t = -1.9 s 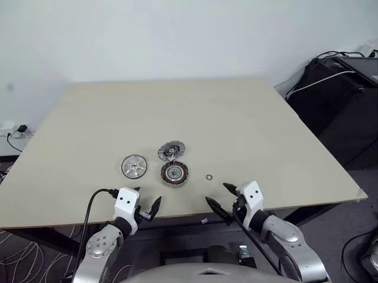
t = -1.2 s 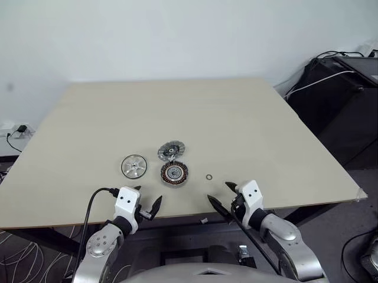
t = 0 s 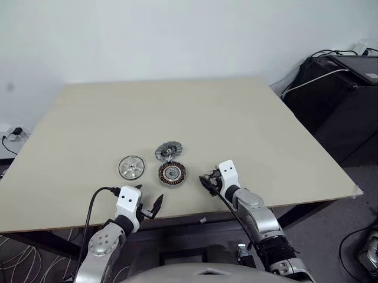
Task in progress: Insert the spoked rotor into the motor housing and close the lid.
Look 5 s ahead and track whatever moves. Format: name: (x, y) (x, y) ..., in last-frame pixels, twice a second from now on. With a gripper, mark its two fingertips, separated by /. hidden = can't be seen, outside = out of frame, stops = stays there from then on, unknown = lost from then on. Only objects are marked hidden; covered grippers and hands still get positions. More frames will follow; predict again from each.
small metal ring: (206, 176) (206, 176) (193, 175) (180, 174) (170, 173) (170, 173) hidden (169, 173) (170, 173) (172, 173) (173, 173)
left gripper: (142, 185)/(163, 194) (142, 185)/(163, 194) (142, 185)/(163, 194) (141, 186)/(163, 194) (141, 186)/(162, 194) (141, 185)/(162, 193) (141, 185)/(162, 194) (141, 187)/(162, 195) (138, 184)/(160, 190) (112, 181)/(135, 180) (109, 177)/(130, 174)
right gripper: (199, 176)/(213, 171) (202, 178)/(209, 175) (190, 177)/(196, 173) (178, 175)/(183, 172) (168, 174)/(173, 170) (169, 170)/(172, 167) (166, 172)/(168, 170) (168, 173)/(170, 171) (170, 169)/(172, 167) (190, 176)/(192, 174) (195, 185)/(196, 183)

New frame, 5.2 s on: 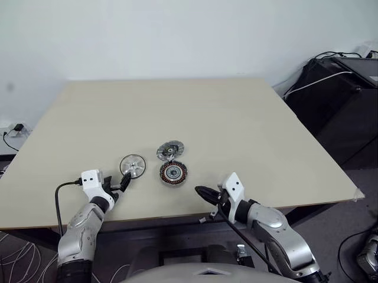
spoked rotor: (133, 166) (135, 166) (139, 162) (143, 152) (155, 143) (182, 166) (178, 170) (179, 168) (177, 168) (176, 170) (175, 172)
left gripper: (111, 176)/(130, 172) (128, 169)/(138, 165) (135, 168)/(138, 164) (138, 159)/(141, 155) (150, 153)/(151, 148) (175, 173)/(175, 169) (172, 176)/(170, 172) (174, 172)/(174, 168) (172, 173)/(172, 169) (172, 173)/(171, 169) (162, 172)/(161, 168)

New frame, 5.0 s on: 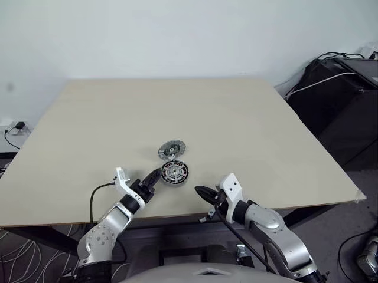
spoked rotor: (175, 172) (174, 172) (173, 172) (172, 172) (172, 172) (173, 172) (173, 172) (173, 172) (180, 172) (203, 174) (196, 174)
motor housing with copper coils: (175, 174) (174, 174) (173, 174) (172, 174) (172, 174) (173, 174) (173, 174) (173, 174) (179, 173) (200, 173) (193, 174)
round grey motor lid: (172, 150) (172, 150) (171, 150) (169, 150) (169, 150) (170, 150) (170, 150) (171, 151) (183, 155) (220, 165) (214, 164)
left gripper: (162, 172)/(161, 168) (157, 173)/(158, 171) (156, 177)/(157, 177) (159, 188)/(161, 188) (159, 188)/(162, 189) (160, 189)/(162, 189) (161, 190)/(163, 190) (163, 191)/(165, 191) (163, 190)/(166, 190) stops
right gripper: (195, 188)/(196, 186) (188, 178)/(189, 176) (179, 169)/(181, 166) (173, 169)/(175, 166) (176, 168)/(178, 165) (178, 177)/(180, 166) (178, 184)/(181, 167) (177, 184)/(181, 164) (182, 185)/(186, 163) (198, 186)/(205, 161) (189, 184)/(198, 161)

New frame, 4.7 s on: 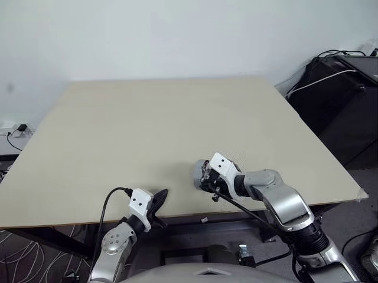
spoked rotor: (207, 175) (189, 173) (176, 170) (175, 170) (174, 170) (174, 170) (174, 171) (174, 171) (174, 171) hidden hidden
motor housing with copper coils: (203, 175) (187, 173) (176, 171) (175, 172) stops
round grey motor lid: (227, 169) (205, 160) (190, 155) (189, 157) (187, 159) (183, 160) (177, 164) (175, 167) stops
right gripper: (200, 187)/(207, 162) (181, 182)/(192, 161) (171, 172)/(183, 156) (188, 154)/(196, 143) (206, 135)/(208, 130) (194, 158)/(195, 155) (178, 172)/(180, 170) (172, 178)/(174, 175) (170, 180)/(178, 167) (169, 179)/(181, 159) (168, 177)/(179, 158)

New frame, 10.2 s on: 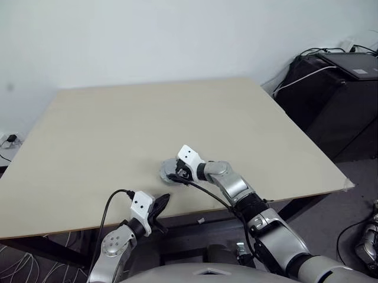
left gripper: (168, 193)/(170, 194) (160, 176)/(162, 176) (157, 156)/(159, 157) (162, 160)/(164, 161) (167, 164)/(168, 165) (169, 165)/(170, 167) (168, 165)/(169, 167) (167, 166)/(169, 167) (165, 165)/(166, 167) (161, 165)/(162, 167) (161, 165)/(162, 166)
right gripper: (167, 176)/(177, 159) (168, 176)/(178, 159) (168, 176)/(177, 159) (174, 174)/(186, 158) (181, 172)/(195, 157) (186, 166)/(201, 158) (183, 165)/(193, 160) (180, 165)/(184, 162) (175, 165)/(177, 164) (169, 169)/(172, 167) (170, 168)/(172, 166)

